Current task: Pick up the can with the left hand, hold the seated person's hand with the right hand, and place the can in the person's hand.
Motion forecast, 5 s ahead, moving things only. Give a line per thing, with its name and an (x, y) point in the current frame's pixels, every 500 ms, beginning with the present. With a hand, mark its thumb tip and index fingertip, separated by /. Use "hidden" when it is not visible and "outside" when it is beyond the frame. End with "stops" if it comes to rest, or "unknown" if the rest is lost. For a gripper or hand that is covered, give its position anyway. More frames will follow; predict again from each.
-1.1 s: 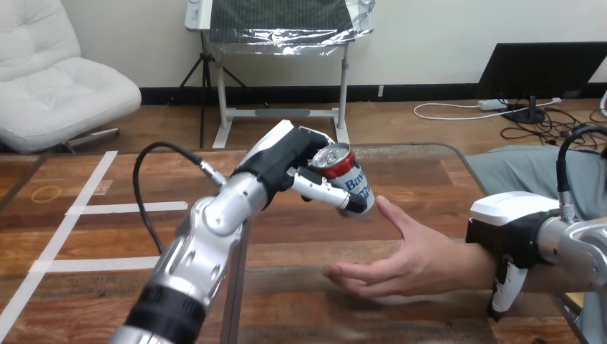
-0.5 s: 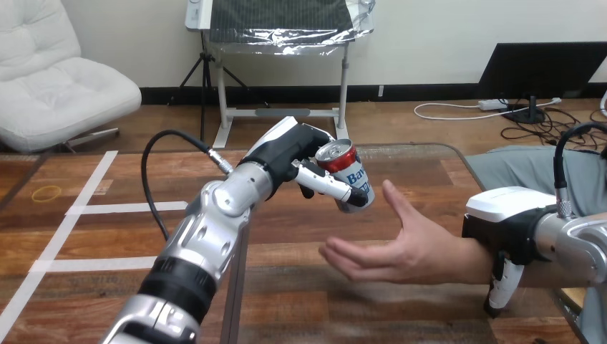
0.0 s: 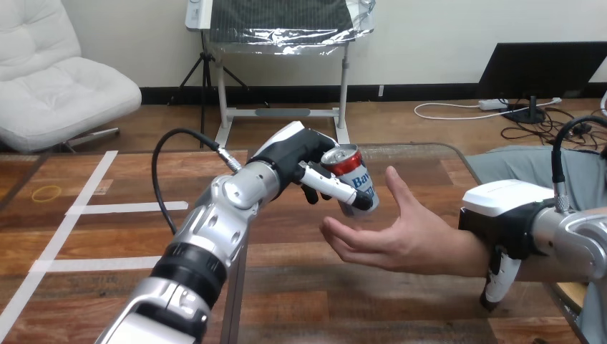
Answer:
red and white drink can: (351, 181) (362, 186) (372, 185) (381, 183) (385, 178) (384, 175) (383, 170) (384, 165) (386, 161) (391, 154) (392, 148)
left robot hand: (368, 204)/(351, 160) (379, 209)/(360, 166) (389, 209)/(371, 165) (399, 208)/(381, 164) (403, 204)/(385, 159) (402, 200)/(383, 155) (401, 196)/(383, 149) (403, 191)/(384, 144) (405, 186)/(386, 138) (408, 180)/(389, 131) (407, 173)/(389, 124)
right robot hand: (487, 307)/(464, 238) (487, 306)/(463, 235) (487, 306)/(462, 233) (487, 307)/(462, 232) (486, 305)/(461, 228) (485, 301)/(459, 221) (485, 296)/(457, 212) (485, 292)/(456, 206) (487, 288)/(455, 198) (486, 282)/(454, 189) (489, 274)/(453, 179)
human hand: (390, 168)/(324, 220) (390, 164)/(323, 214) (398, 160)/(338, 206) (406, 156)/(353, 199) (404, 151)/(356, 191) (401, 148)/(356, 187) (401, 143)/(356, 182) (402, 139)/(356, 178) (404, 134)/(358, 173) (409, 127)/(361, 167) (412, 122)/(362, 161)

